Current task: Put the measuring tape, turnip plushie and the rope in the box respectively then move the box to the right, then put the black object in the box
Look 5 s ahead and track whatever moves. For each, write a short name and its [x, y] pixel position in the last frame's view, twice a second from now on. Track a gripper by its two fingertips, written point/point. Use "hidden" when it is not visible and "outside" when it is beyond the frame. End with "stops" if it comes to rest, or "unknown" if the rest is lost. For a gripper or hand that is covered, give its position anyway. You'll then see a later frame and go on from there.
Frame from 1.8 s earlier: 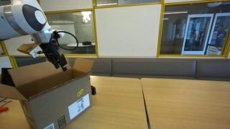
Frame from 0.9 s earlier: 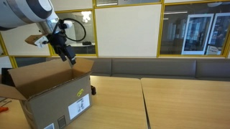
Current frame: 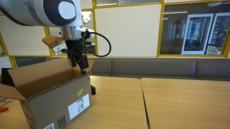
cardboard box: [52, 95] [52, 95] [52, 95] [52, 95] [56, 95] [60, 96] [63, 96] [66, 96] stops
gripper: [84, 74]/[75, 67] [76, 82]/[68, 73] [74, 88]/[66, 78] [71, 89]/[68, 83] [70, 83]/[69, 82] [75, 82]/[73, 81] [86, 78]/[85, 76] [99, 74]/[97, 72] [101, 68]/[100, 67] [85, 57]/[83, 56] [67, 55]/[65, 54]

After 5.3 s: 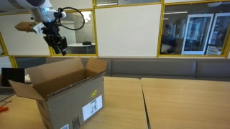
cardboard box: [66, 96] [66, 96] [66, 96] [74, 97] [85, 99] [95, 99] [105, 100] [115, 101] [118, 101] stops
gripper: [65, 55]/[59, 54] [62, 58]/[52, 57] [56, 65]/[46, 64] [68, 74]/[59, 76] [78, 75]/[73, 77] [85, 74]/[83, 74] [97, 74]/[96, 75] [106, 75]/[104, 76] [105, 62]/[98, 66] [83, 53]/[74, 56] [70, 60]/[61, 59]

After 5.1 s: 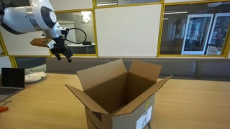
gripper: [71, 62]/[61, 60] [74, 78]/[65, 76] [79, 88]/[70, 86] [85, 87]/[77, 86] [93, 89]/[85, 88] [96, 88]/[88, 88] [97, 89]/[90, 89] [97, 90]/[91, 89] [96, 83]/[90, 82] [95, 65]/[89, 65] [100, 47]/[94, 47]

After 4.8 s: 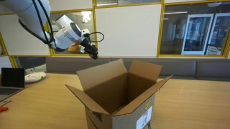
small black object: [94, 55] [102, 40] [112, 33] [119, 46] [122, 70] [122, 88] [124, 103] stops
gripper: [97, 54]/[91, 54] [106, 37]/[99, 37] [118, 28]/[110, 29] [125, 42]/[116, 41] [128, 68]/[120, 64] [127, 88]/[120, 82] [126, 93]/[118, 86] [125, 81]/[116, 75] [110, 48]/[100, 47] [75, 13]/[61, 19] outside/[18, 2]

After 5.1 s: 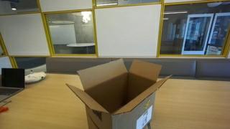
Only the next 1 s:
gripper: outside/[14, 1] [41, 21]/[2, 19] [52, 40]/[15, 38]

